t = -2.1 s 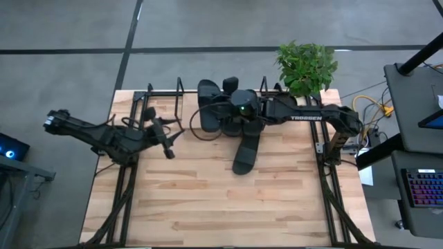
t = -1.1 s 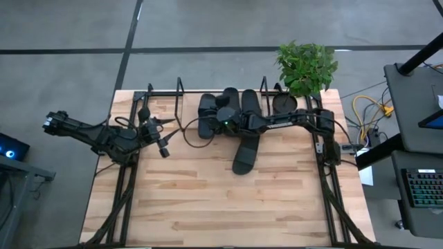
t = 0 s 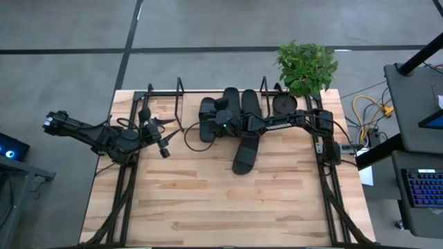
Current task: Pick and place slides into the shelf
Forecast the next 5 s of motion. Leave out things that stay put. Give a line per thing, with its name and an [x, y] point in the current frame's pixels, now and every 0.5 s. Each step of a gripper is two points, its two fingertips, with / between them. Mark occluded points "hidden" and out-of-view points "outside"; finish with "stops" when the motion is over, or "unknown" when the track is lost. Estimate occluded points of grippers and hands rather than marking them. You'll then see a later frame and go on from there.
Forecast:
black slide sandal: [208, 120] [206, 112] [206, 108] [207, 109] [209, 109] stops
robot's left gripper: [175, 119]/[179, 127] [175, 119]/[179, 127] [175, 120]/[179, 128] [174, 121]/[178, 129] [173, 120]/[177, 127] [173, 120]/[177, 127] [171, 119]/[175, 127] [164, 116]/[168, 123] [160, 114]/[164, 122] stops
robot's right gripper: [211, 110]/[211, 110] [208, 104]/[208, 104] [210, 97]/[210, 97] [211, 99]/[211, 99] [211, 102]/[211, 98] [214, 102]/[214, 96] [207, 109]/[206, 103] [204, 108]/[203, 102] [209, 105]/[207, 100] [211, 103]/[210, 99] [206, 97]/[206, 97]

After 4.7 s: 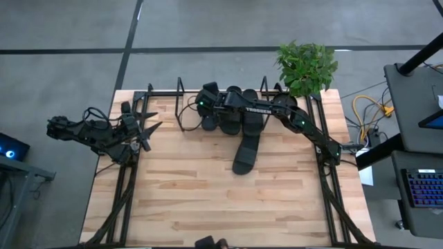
robot's left gripper: [160, 115]/[164, 123] [160, 115]/[164, 122] [160, 115]/[164, 122] [160, 114]/[164, 122] [160, 114]/[164, 122] [160, 114]/[164, 122] [160, 115]/[164, 122] [167, 123]/[169, 131] [194, 141]/[195, 149] [223, 154]/[223, 162] [226, 150]/[227, 157]
robot's right gripper: [211, 101]/[210, 101] [207, 94]/[207, 94] [212, 94]/[212, 94] [211, 97]/[211, 97] [213, 98]/[213, 95] [214, 99]/[213, 93] [211, 109]/[212, 102] [233, 129]/[233, 122] [249, 135]/[251, 129] [258, 126]/[262, 121] [256, 138]/[258, 132]

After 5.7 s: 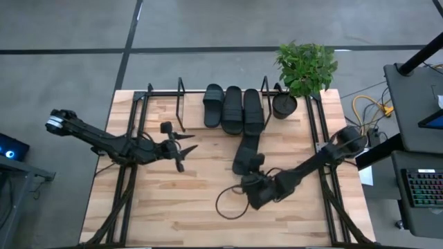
black slide sandal: [246, 153] [246, 153] [246, 153] [246, 153] [246, 163] [241, 179] [228, 199] [224, 204] [221, 204] [217, 201] [214, 197]
robot's left gripper: [196, 135]/[198, 144] [191, 136]/[193, 144] [191, 138]/[193, 146] [191, 138]/[193, 147] [190, 138]/[192, 147] [187, 158]/[185, 167] [185, 170]/[182, 179] [187, 171]/[185, 181] [189, 177]/[187, 186] [194, 181]/[190, 193] [197, 180]/[193, 193]
robot's right gripper: [240, 168]/[241, 163] [241, 171]/[242, 164] [242, 162]/[243, 156] [243, 156]/[243, 154] [245, 164]/[245, 164] [249, 177]/[249, 177] [240, 198]/[240, 197] [237, 204]/[237, 204] [234, 201]/[234, 201] [230, 197]/[230, 197] [227, 192]/[227, 192]

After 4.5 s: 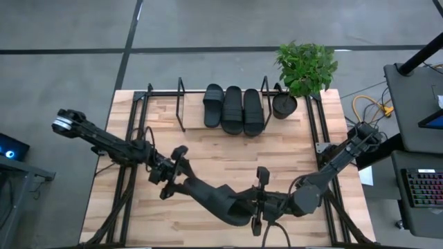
black slide sandal: [217, 201] [214, 197] [214, 193] [215, 166] [208, 123] [199, 101] [201, 101] [202, 101] [210, 109] [223, 111] [234, 110]
robot's left gripper: [194, 181]/[190, 193] [197, 180]/[193, 193] [196, 185]/[195, 187] [199, 160]/[199, 163] [195, 130]/[196, 131] [194, 115]/[195, 116] [200, 115]/[201, 116] [202, 113]/[203, 114] [205, 117]/[205, 117] [221, 120]/[221, 120] [228, 118]/[227, 118]
robot's right gripper: [230, 197]/[230, 197] [227, 192]/[227, 192] [225, 190]/[226, 189] [242, 177]/[244, 172] [259, 158]/[261, 156] [273, 148]/[274, 145] [274, 148]/[275, 145] [274, 148]/[275, 145] [274, 141]/[275, 138] [270, 123]/[274, 114] [250, 117]/[254, 109]

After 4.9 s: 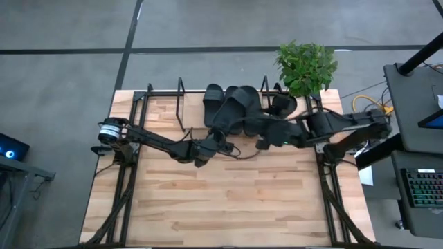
black slide sandal: [234, 111] [234, 110] [234, 110] [234, 112] [236, 107] [238, 104] [238, 104] [238, 104] [237, 104] [237, 104] [222, 106]
robot's left gripper: [228, 118]/[227, 118] [228, 116]/[228, 117] [227, 115]/[227, 116] [231, 119]/[231, 119] [233, 114]/[233, 114] [234, 110]/[233, 111] [239, 111]/[238, 111] [239, 111]/[238, 112] [239, 109]/[238, 111] [213, 108]/[216, 115] [182, 112]/[187, 122]
robot's right gripper: [253, 118]/[256, 109] [242, 112]/[245, 104] [244, 110]/[247, 102] [248, 107]/[250, 99] [254, 108]/[255, 100] [255, 102]/[257, 95] [256, 98]/[258, 92] [259, 95]/[259, 94] [258, 89]/[258, 89] [250, 89]/[250, 89] [226, 93]/[226, 93]

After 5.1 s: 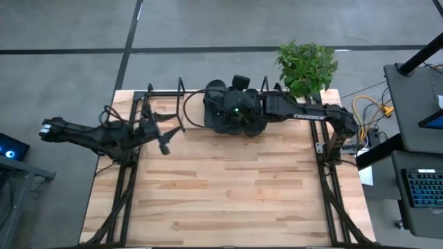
black slide sandal: [218, 107] [199, 104] [195, 105] [194, 106] [191, 110] [193, 110] stops
robot's left gripper: [177, 113]/[182, 123] [168, 116]/[171, 125] [162, 115]/[165, 124] [162, 115]/[165, 124] [162, 115]/[165, 124] [162, 115]/[165, 124] [163, 116]/[166, 125] [164, 117]/[167, 126] [164, 117]/[167, 127] [164, 121]/[166, 130] [164, 121]/[166, 130]
robot's right gripper: [222, 94]/[222, 94] [204, 93]/[204, 93] [197, 95]/[197, 95] [199, 95]/[199, 95] [195, 100]/[195, 100] [197, 98]/[197, 98] [197, 99]/[197, 99] [196, 103]/[197, 99] [195, 108]/[196, 103] [199, 151]/[199, 148] [242, 179]/[242, 177]

